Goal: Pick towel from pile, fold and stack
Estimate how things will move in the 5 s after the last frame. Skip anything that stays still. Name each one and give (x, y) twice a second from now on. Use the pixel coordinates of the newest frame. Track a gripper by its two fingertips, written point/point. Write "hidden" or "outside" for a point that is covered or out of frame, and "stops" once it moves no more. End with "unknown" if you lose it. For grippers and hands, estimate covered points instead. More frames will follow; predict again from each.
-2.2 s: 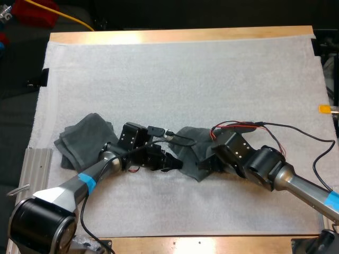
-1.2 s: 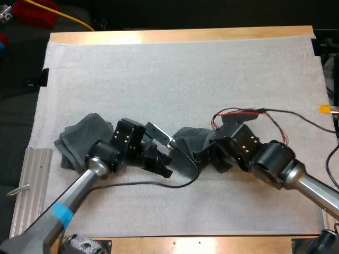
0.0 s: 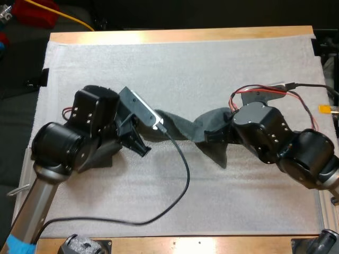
dark grey towel: (184, 132) (184, 165) (190, 176) (194, 181) (194, 162) (195, 155) (195, 151) (195, 147) (194, 143) stops
robot's left gripper: (140, 113)/(140, 114) (141, 144)/(141, 144) (140, 165)/(141, 166) (152, 154)/(153, 154) (151, 125)/(151, 125) (159, 118)/(159, 119) (154, 116)/(154, 116) (152, 113)/(159, 117) (143, 104)/(163, 115) (140, 101)/(162, 111) (133, 110)/(157, 117)
robot's right gripper: (229, 112)/(229, 112) (230, 144)/(230, 144) (239, 165)/(239, 165) (241, 148)/(242, 148) (236, 126)/(237, 126) (231, 114)/(232, 114) (230, 104)/(230, 104) (228, 97)/(228, 97) (219, 74)/(231, 85) (223, 84)/(240, 88) (234, 105)/(254, 105)

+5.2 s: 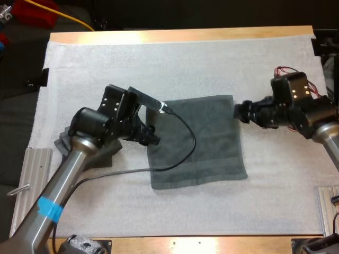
robot's left gripper: (130, 117)/(155, 123) (126, 141)/(151, 147) (124, 174)/(147, 179) (122, 190)/(145, 194) (122, 190)/(145, 194) (122, 190)/(145, 194) (122, 190)/(145, 194) (122, 190)/(145, 194) (123, 188)/(145, 192) (138, 186)/(158, 185) (149, 178)/(168, 174)
robot's right gripper: (239, 115)/(259, 112) (255, 133)/(276, 128) (266, 149)/(289, 143) (263, 166)/(285, 162) (248, 165)/(268, 166) (240, 172)/(256, 176) (236, 166)/(252, 173) (240, 168)/(249, 173) (246, 169)/(247, 170) stops

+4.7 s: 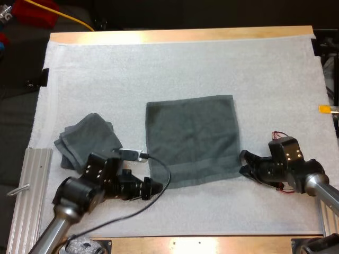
dark grey towel: (194, 142) (194, 142) (194, 142) (194, 142) (195, 144) (195, 146) (194, 155) (194, 163) (194, 159) (193, 151) (194, 148)
robot's left gripper: (144, 182)/(163, 179) (150, 176)/(169, 172) (153, 181)/(172, 176) (160, 181)/(175, 176) (165, 183)/(169, 181) (166, 179)/(167, 179) (166, 191)/(167, 191) (158, 197)/(159, 198) (161, 185)/(162, 185) (167, 165)/(168, 164) (167, 145)/(168, 144)
robot's right gripper: (246, 169)/(247, 170) (246, 169)/(247, 170) (246, 169)/(247, 170) (246, 170)/(247, 170) (246, 167)/(246, 167) (248, 170)/(248, 170) (243, 186)/(244, 186) (246, 193)/(247, 192) (238, 177)/(238, 177) (232, 150)/(233, 151) (237, 140)/(238, 140)

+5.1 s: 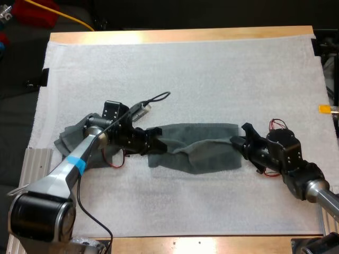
robot's left gripper: (166, 143)/(167, 142) (166, 136)/(167, 135) (164, 135)/(165, 134) (159, 134)/(171, 122) (155, 119)/(168, 112) (143, 127)/(159, 124) (136, 139)/(152, 138) (135, 141)/(152, 140) (135, 142)/(152, 140) (135, 144)/(151, 142) (134, 145)/(151, 143)
robot's right gripper: (237, 139)/(237, 139) (243, 134)/(244, 135) (245, 133)/(246, 134) (236, 118)/(248, 127) (235, 130)/(250, 135) (242, 146)/(260, 149) (251, 151)/(273, 151) (264, 144)/(286, 143) (260, 140)/(277, 139) (249, 144)/(263, 145) (225, 145)/(239, 147)

